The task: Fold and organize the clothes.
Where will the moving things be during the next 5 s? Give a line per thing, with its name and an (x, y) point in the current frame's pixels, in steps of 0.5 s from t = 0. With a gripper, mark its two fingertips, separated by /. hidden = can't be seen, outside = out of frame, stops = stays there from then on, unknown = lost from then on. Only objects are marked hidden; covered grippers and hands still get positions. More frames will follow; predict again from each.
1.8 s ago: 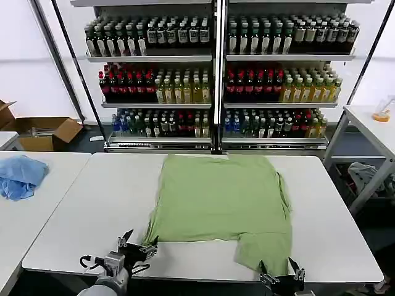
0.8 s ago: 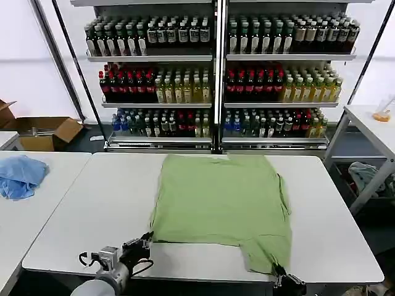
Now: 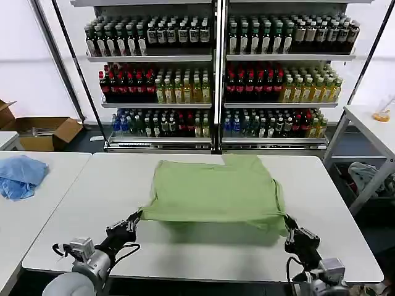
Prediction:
green shirt: (217, 195) (216, 193) (216, 192) (216, 192) (217, 192) (216, 199) (216, 208) (215, 217) (213, 226) stops
robot's left gripper: (141, 213)/(142, 213) (149, 204)/(149, 204) (144, 199)/(163, 201) (140, 204)/(159, 205) (152, 209)/(152, 209) (154, 213)/(155, 213) (152, 218)/(153, 218) (132, 238)/(153, 239) (116, 240)/(138, 243) (117, 214)/(138, 216) (130, 194)/(149, 197)
robot's right gripper: (275, 204)/(275, 204) (268, 195)/(268, 195) (252, 202)/(273, 195) (265, 206)/(287, 201) (276, 217)/(276, 217) (275, 222)/(275, 222) (280, 230)/(280, 230) (274, 251)/(298, 247) (276, 230)/(301, 225) (255, 193)/(276, 191) (247, 175)/(265, 175)

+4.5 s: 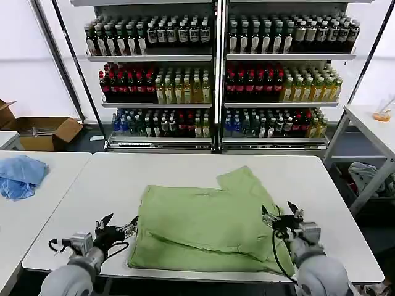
green shirt: (213, 226) (213, 226) (213, 227) (212, 227) (212, 227) (212, 226) (212, 227) (211, 235) (211, 239) stops
robot's left gripper: (117, 214)/(138, 216) (130, 194)/(149, 197) (147, 185)/(150, 185) (152, 187)/(152, 187) (155, 190)/(155, 190) (152, 185)/(153, 185) (147, 188)/(148, 188) (147, 202)/(148, 203) (135, 214)/(154, 217) (131, 216)/(151, 219) (147, 228)/(148, 228)
robot's right gripper: (255, 193)/(276, 191) (247, 175)/(265, 175) (245, 174)/(262, 173) (248, 177)/(248, 177) (247, 178)/(247, 178) (250, 173)/(250, 173) (262, 180)/(262, 180) (274, 203)/(274, 203) (262, 219)/(283, 217) (263, 225)/(285, 223) (264, 228)/(286, 226)

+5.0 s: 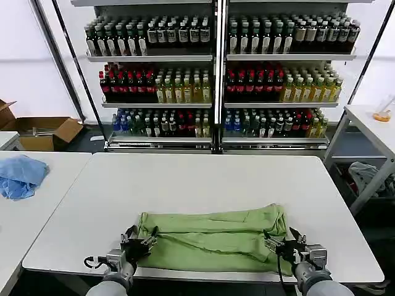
green shirt: (210, 241) (207, 239) (173, 236) (172, 234) (171, 233) (170, 232) (169, 232) (169, 232) (169, 232) (169, 232) (166, 229)
robot's left gripper: (147, 228)/(148, 228) (145, 231)/(146, 231) (109, 221)/(109, 221) (93, 190)/(94, 190) (155, 194)/(156, 194) (178, 206)/(195, 205) (159, 202)/(177, 202) (128, 213)/(146, 210) (132, 220)/(149, 217) (148, 218)/(149, 218) (144, 213)/(144, 212)
robot's right gripper: (264, 228)/(286, 226) (265, 225)/(287, 223) (265, 222)/(287, 220) stops

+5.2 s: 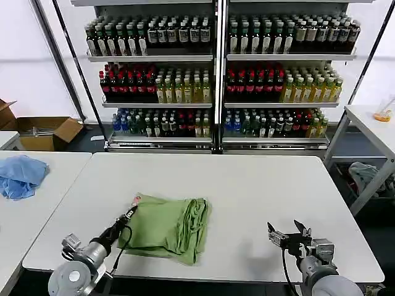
green shirt: (165, 228) (100, 208) (99, 212) (146, 198) (175, 197) (182, 200) (182, 200) (182, 200) (186, 198) (200, 195) (218, 191)
robot's left gripper: (138, 208)/(138, 208) (81, 186)/(81, 185) (104, 195)/(105, 195) (161, 183)/(162, 183) (188, 175)/(206, 174) (160, 169)/(176, 165) (120, 184)/(138, 178) (110, 192)/(128, 186) (107, 195)/(125, 189) (116, 198)/(135, 193) (126, 200)/(146, 197)
robot's right gripper: (267, 221)/(290, 219) (264, 218)/(287, 216) (264, 219)/(286, 216) (269, 220)/(291, 218) (262, 215)/(284, 213) (228, 200)/(248, 199) (196, 195)/(214, 196) (198, 198)/(198, 198) (202, 198)/(202, 198) (219, 187)/(219, 187) (248, 178)/(248, 178)

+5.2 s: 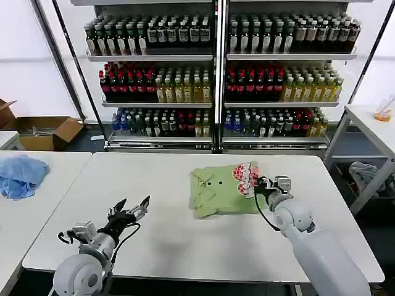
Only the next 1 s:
green shirt: (226, 190) (233, 190) (234, 191)
robot's right gripper: (255, 177)/(255, 177) (254, 178)/(272, 175) (265, 171)/(286, 168)

